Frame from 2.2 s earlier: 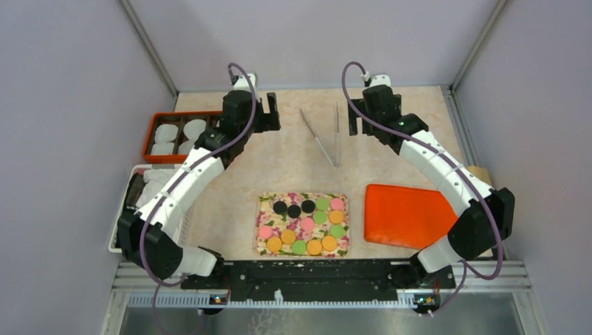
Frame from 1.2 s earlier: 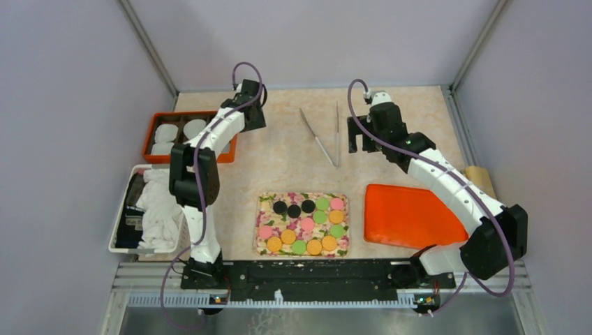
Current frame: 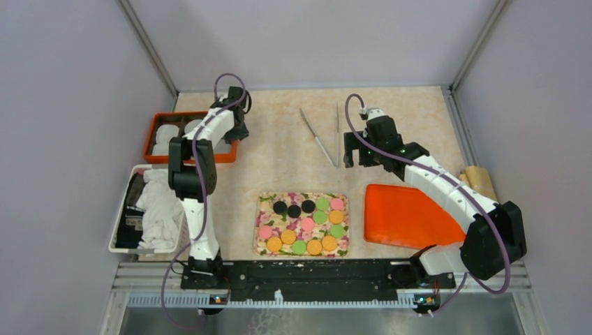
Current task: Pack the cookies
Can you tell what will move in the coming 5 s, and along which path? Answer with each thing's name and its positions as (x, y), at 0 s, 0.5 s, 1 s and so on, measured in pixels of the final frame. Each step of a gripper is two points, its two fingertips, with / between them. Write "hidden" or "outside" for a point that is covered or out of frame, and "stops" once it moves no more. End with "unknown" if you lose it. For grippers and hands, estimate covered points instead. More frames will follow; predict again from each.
orange compartment box with paper cups: (190, 137) (205, 144) (249, 139) (280, 135) (300, 132) (308, 130) stops
metal tongs: (327, 136) (327, 136) (331, 137) (342, 137) (355, 136) (364, 137) stops
robot's left gripper: (231, 143)/(240, 140) (250, 141)/(250, 141) (297, 145)/(297, 145) (328, 143)/(328, 143) (346, 140)/(346, 140) (342, 136)/(356, 133) (320, 142)/(320, 142) (288, 190)/(288, 190) (298, 194)/(298, 194) (297, 199)/(297, 199) (295, 204)/(295, 204)
robot's right gripper: (345, 159)/(371, 156) (345, 159)/(371, 156) (347, 162)/(373, 159) (353, 167)/(379, 165) (355, 171)/(381, 168) (353, 171)/(379, 169) (351, 171)/(377, 169) (355, 170)/(382, 169) stops

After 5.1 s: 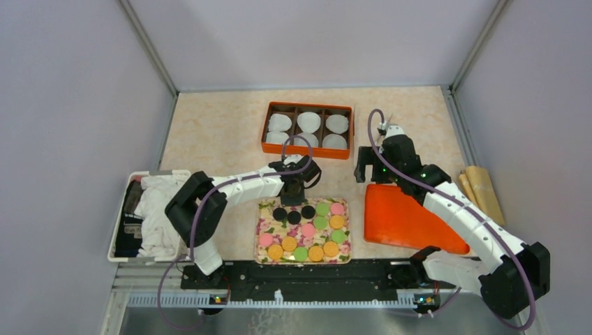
metal tongs: (364, 137) (364, 137) (364, 137) (364, 137) (364, 137) (365, 138) (368, 139) (371, 140) stops
floral cookie tray: (303, 230) (302, 218) (302, 201) (302, 190) (302, 189) (302, 189) (302, 189) (302, 189) (304, 189) stops
black round cookie: (279, 214) (279, 202) (281, 184) (283, 172) stops
black round cookie: (294, 217) (294, 205) (294, 188) (295, 179) (294, 181) (293, 183) (293, 183) (293, 183) (294, 184) stops
robot's left gripper: (295, 204)/(295, 204) (302, 197)/(302, 197) (298, 175)/(298, 175) (302, 164)/(302, 164) (286, 174)/(286, 174) (256, 181)/(256, 181) (248, 189)/(248, 189) (243, 196)/(243, 196) (246, 197)/(246, 197) (260, 204)/(260, 204) (258, 208)/(258, 208)
robot's right gripper: (356, 172)/(383, 171) (356, 172)/(383, 171) (358, 172)/(385, 172) (357, 173)/(383, 174) (355, 170)/(380, 171) (349, 159)/(374, 161) (357, 151)/(381, 153) (361, 154)/(385, 156) (366, 162)/(390, 165) (367, 162)/(392, 165) (362, 155)/(386, 157)

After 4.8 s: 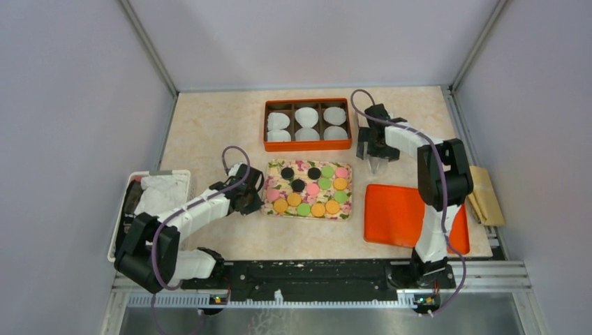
metal tongs: (374, 143) (373, 143) (373, 144) (380, 136) (383, 133) (382, 132) (372, 137) (343, 162) (314, 186) (308, 189) (305, 183)
robot's left gripper: (258, 208)/(258, 208) (257, 208)/(257, 208) (257, 208)/(257, 208) (258, 201)/(258, 201) (259, 195)/(259, 195) (259, 190)/(259, 190) (258, 177)/(258, 177) (249, 173)/(249, 173) (252, 175)/(252, 175) (242, 169)/(243, 169) (240, 168)/(240, 168)
robot's right gripper: (364, 158)/(389, 161) (361, 150)/(383, 152) (367, 152)/(380, 153) (374, 149)/(388, 150) (374, 145)/(391, 146) (378, 144)/(390, 145) (368, 143)/(380, 142) (337, 182)/(347, 176) (318, 196)/(328, 189) (312, 198)/(321, 192) (308, 196)/(316, 191)

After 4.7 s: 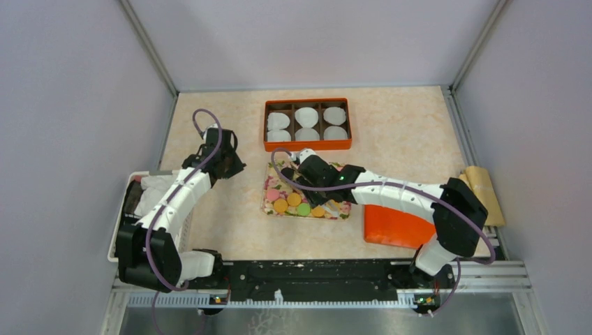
metal tongs: (306, 188) (303, 179) (301, 172) (302, 181) (302, 185) (304, 188) (303, 184) (300, 171) (295, 145) (293, 129) (292, 129)
black round cookie: (287, 173) (286, 173) (286, 173) (285, 174) (283, 174) (284, 172) (284, 168) (283, 158) (280, 132) (279, 119) (279, 121)
robot's right gripper: (310, 199)/(319, 193) (303, 187)/(311, 182) (302, 183)/(310, 177) (307, 193)/(315, 189) (305, 196)/(313, 191) (307, 198)/(315, 193) (309, 198)/(317, 192) (302, 182)/(311, 177) (293, 147)/(301, 143) (296, 136)/(304, 132) (291, 135)/(299, 131)

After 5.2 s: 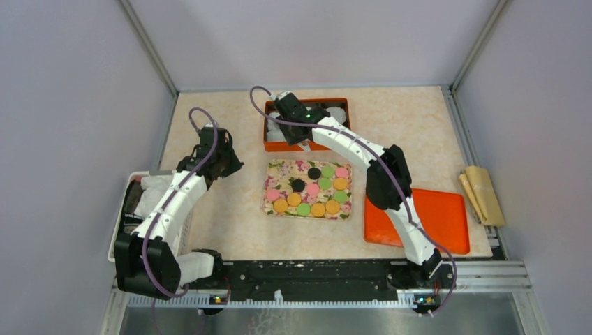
metal tongs: (291, 130) (291, 129) (291, 127) (298, 131) (314, 170) (318, 194) (317, 200) (312, 190) (310, 190) (311, 196) (313, 200)
robot's right gripper: (292, 140)/(299, 136) (290, 137)/(298, 133) (288, 136)/(298, 131) (298, 141)/(306, 136) (312, 178)/(321, 173) (318, 207)/(327, 202) (317, 210)/(327, 205) (311, 201)/(319, 196) (302, 187)/(311, 182) (313, 206)/(320, 202) (313, 209)/(321, 205)

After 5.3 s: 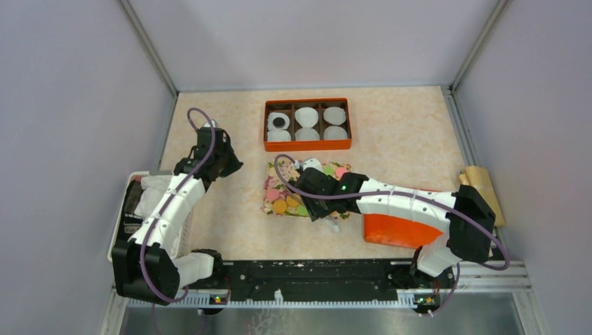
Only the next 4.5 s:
metal tongs: (314, 203) (313, 200) (309, 192) (304, 182) (297, 163) (293, 148) (292, 146) (293, 147) (309, 148) (329, 177)
black round cookie: (295, 185) (295, 184) (293, 178) (288, 168) hidden hidden (280, 136) stops
robot's right gripper: (312, 212)/(322, 207) (314, 212)/(323, 207) (310, 202)/(318, 198) (304, 191)/(313, 186) (298, 161)/(306, 157) (294, 155)/(302, 151) (289, 155)/(297, 151) (288, 155)/(297, 150) (306, 153)/(315, 150) (328, 191)/(336, 188)

